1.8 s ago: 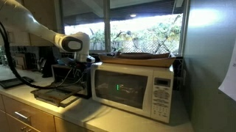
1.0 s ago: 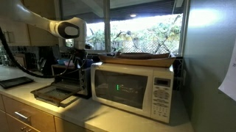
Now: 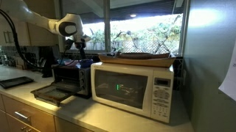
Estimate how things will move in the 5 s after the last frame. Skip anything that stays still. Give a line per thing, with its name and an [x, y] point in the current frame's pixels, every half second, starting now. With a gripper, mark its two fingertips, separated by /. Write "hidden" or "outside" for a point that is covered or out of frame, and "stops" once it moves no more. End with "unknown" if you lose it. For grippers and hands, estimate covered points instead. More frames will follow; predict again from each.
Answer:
dark blue bowl: [86, 63] [86, 63] [87, 63] [88, 63] [87, 61] [85, 58] [81, 56] [79, 55] [79, 55] [79, 56] [77, 56]
gripper: [85, 63]/[84, 58] [90, 64]/[88, 61] [92, 65]/[90, 63] [92, 64]/[92, 64] [91, 63]/[91, 63] [89, 58]/[89, 58] [84, 56]/[84, 56] stops

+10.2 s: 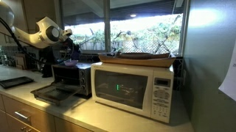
dark blue bowl: [75, 55] [76, 54] [76, 53] [77, 52] [76, 52] [75, 53] [73, 52] [72, 52] [71, 52] [69, 52] [68, 52]
gripper: [80, 52]/[80, 52] [80, 52]/[80, 52] [81, 52]/[80, 52] [81, 51]/[81, 51] [81, 52]/[80, 52] [79, 52]/[78, 52] [77, 52]/[77, 52] [77, 51]/[76, 51] [76, 53]/[75, 53] [72, 51]/[71, 51] [68, 51]/[68, 51]

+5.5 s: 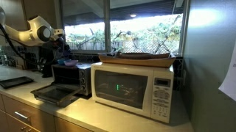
dark blue bowl: [66, 52] [66, 53] [66, 53] [66, 54] [66, 54] [66, 54] [67, 53] [74, 50] [85, 52] [88, 57] [87, 61]
gripper: [70, 52]/[70, 52] [69, 51]/[69, 51] [69, 52]/[69, 52] [69, 52]/[69, 52] [69, 51]/[69, 51] [70, 52]/[69, 52] [70, 53]/[70, 53] [76, 50]/[75, 50] [90, 51]/[89, 51] [91, 58]/[91, 58] [89, 62]/[89, 62]

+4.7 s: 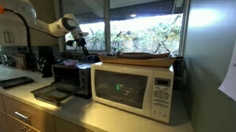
gripper: [90, 60]/[90, 60] [89, 63]/[89, 63] [88, 64]/[88, 63] [85, 58]/[85, 55] [80, 59]/[77, 56] [76, 63]/[71, 60] [74, 64]/[70, 62] [74, 65]/[72, 63] [74, 64]/[74, 64] [75, 63]/[75, 63] [73, 62]/[72, 62]

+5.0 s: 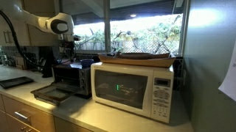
pink bowl: [67, 62] [61, 64] [59, 65] [58, 66] [59, 70] [60, 73] [61, 73] [62, 74] [64, 74] [67, 75] [70, 75]
gripper: [73, 62]/[72, 62] [66, 66]/[66, 65] [62, 66]/[62, 66] [62, 66]/[62, 66] [61, 71]/[61, 71] [62, 75]/[62, 75] [61, 76]/[61, 76] [61, 77]/[61, 77] [63, 77]/[63, 77] [66, 77]/[66, 77] [70, 77]/[70, 77]

